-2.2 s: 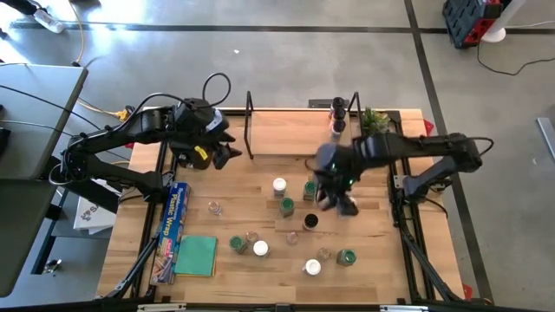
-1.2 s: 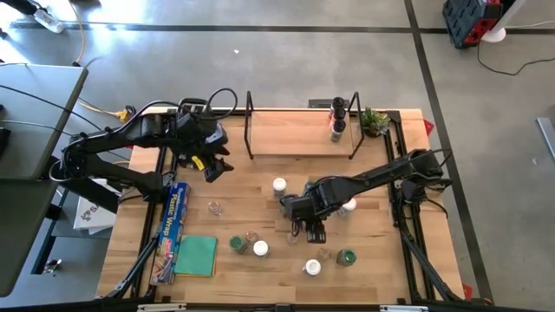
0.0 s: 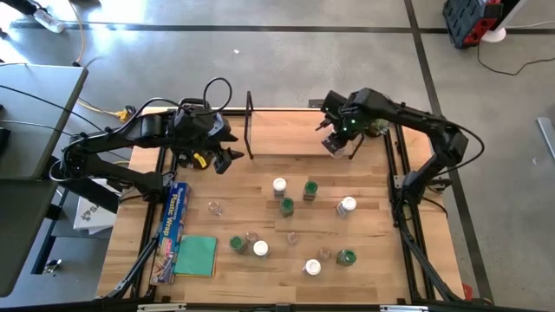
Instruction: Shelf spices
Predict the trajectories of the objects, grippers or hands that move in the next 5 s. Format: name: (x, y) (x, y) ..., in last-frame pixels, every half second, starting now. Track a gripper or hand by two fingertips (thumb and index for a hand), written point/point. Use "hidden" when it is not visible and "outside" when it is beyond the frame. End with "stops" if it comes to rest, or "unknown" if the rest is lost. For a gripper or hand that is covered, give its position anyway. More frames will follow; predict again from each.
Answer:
robot's right gripper: (335, 146)/(343, 140) (334, 143)/(343, 139) (335, 142)/(345, 136) (334, 143)/(345, 137) (335, 143)/(345, 137) (334, 144)/(346, 136) (337, 137)/(351, 129) (327, 150)/(334, 143) (343, 152)/(345, 150) (343, 143)/(346, 142) (338, 129)/(341, 127)

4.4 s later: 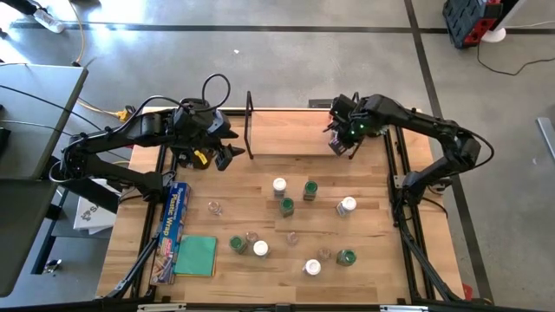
robot's right gripper: (344, 144)/(346, 143) (342, 136)/(344, 134) (319, 124)/(322, 122) (328, 124)/(330, 122) (329, 121)/(331, 119) (326, 74)/(329, 72) (327, 137)/(329, 134) (347, 209)/(355, 202) (342, 206)/(362, 201) (341, 207)/(357, 202) (341, 204)/(349, 201)

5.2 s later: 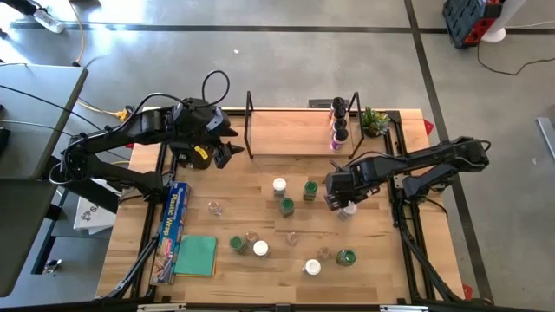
white-lidded spice jar: (348, 211) (348, 211) (349, 210) (343, 201) (315, 157) (306, 116) (312, 113) (318, 111) stops
human hand: outside outside outside outside outside outside (331, 295)/(347, 278) (332, 287)/(349, 269) stops
robot's right gripper: (341, 204)/(349, 201) (340, 212)/(350, 202) (346, 215)/(356, 205) (346, 212)/(353, 205) (319, 153)/(325, 146) (308, 118)/(310, 109) (314, 115)/(316, 106) (318, 115)/(318, 106) stops

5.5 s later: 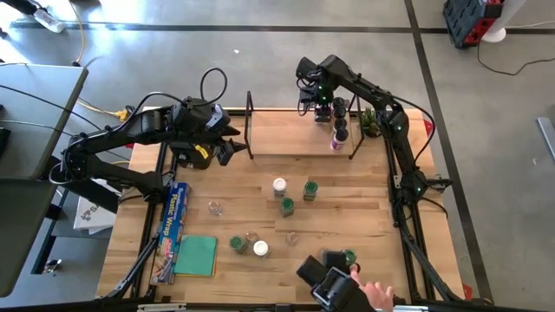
human hand: (332, 285)/(354, 267) (332, 285)/(355, 267) (332, 285)/(357, 267) (332, 285)/(358, 267) (333, 286)/(358, 270) (334, 286)/(358, 270) (339, 282)/(361, 264) (340, 280)/(362, 262) (340, 281)/(361, 263) (340, 283)/(362, 265) (339, 294)/(365, 273)
robot's right gripper: (322, 115)/(323, 104) (322, 114)/(324, 103) (322, 114)/(325, 103) (321, 108)/(324, 97) (319, 110)/(322, 99) (317, 113)/(319, 103) (323, 92)/(327, 86) (323, 97)/(324, 97) (321, 100)/(321, 99) (319, 91)/(320, 90) (326, 103)/(326, 103)

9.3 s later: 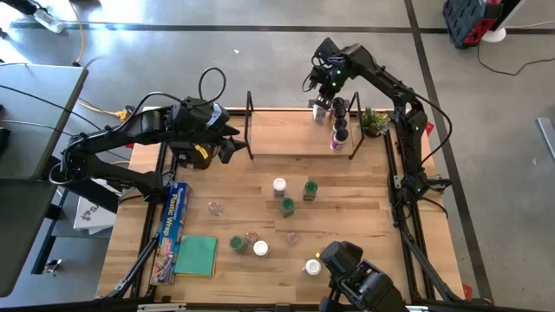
robot's left gripper: (239, 133)/(247, 144) (239, 133)/(247, 144) (240, 134)/(247, 145) (240, 135)/(247, 147) (240, 135)/(247, 147) (240, 135)/(247, 147) (239, 136)/(247, 147) (218, 136)/(225, 148) (210, 139)/(217, 151) stops
robot's right gripper: (321, 98)/(321, 98) (321, 99)/(321, 99) (320, 102)/(320, 102) (325, 104)/(325, 104) (324, 103)/(324, 103) (324, 99)/(324, 99) (316, 104)/(316, 104) (283, 163)/(283, 163) (277, 195)/(277, 178) (276, 192)/(279, 176) (276, 192)/(279, 181)

